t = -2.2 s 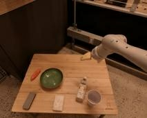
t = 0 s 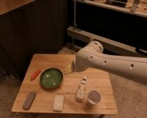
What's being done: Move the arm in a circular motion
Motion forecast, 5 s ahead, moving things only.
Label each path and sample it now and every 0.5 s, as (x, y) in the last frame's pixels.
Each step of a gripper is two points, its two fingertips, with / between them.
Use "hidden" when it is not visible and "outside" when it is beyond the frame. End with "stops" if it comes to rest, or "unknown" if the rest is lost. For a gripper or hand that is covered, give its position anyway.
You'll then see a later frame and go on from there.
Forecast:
robot's right gripper: (65, 72)/(82, 68) (64, 72)/(80, 68) (63, 72)/(80, 67) (56, 64)/(72, 59) (55, 53)/(69, 50) (62, 47)/(76, 45) (74, 49)/(88, 50) (89, 54)/(103, 58) (98, 60)/(113, 66) (93, 66)/(109, 71) (86, 69)/(103, 72)

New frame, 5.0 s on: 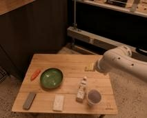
robot's right gripper: (86, 69)/(103, 72) (82, 72)/(100, 73) (79, 71)/(97, 71) (69, 72)/(86, 69) (52, 62)/(69, 59) (50, 48)/(64, 46) (63, 39)/(76, 40) (68, 39)/(80, 41) (75, 41)/(87, 43) (81, 44)/(94, 47) (84, 46)/(96, 50)

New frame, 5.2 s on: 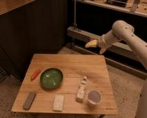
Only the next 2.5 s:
robot's right gripper: (87, 47)/(99, 53) (102, 56)/(114, 63) (108, 68)/(122, 76) (103, 81)/(120, 89) (91, 81)/(108, 86) (77, 82)/(95, 85)

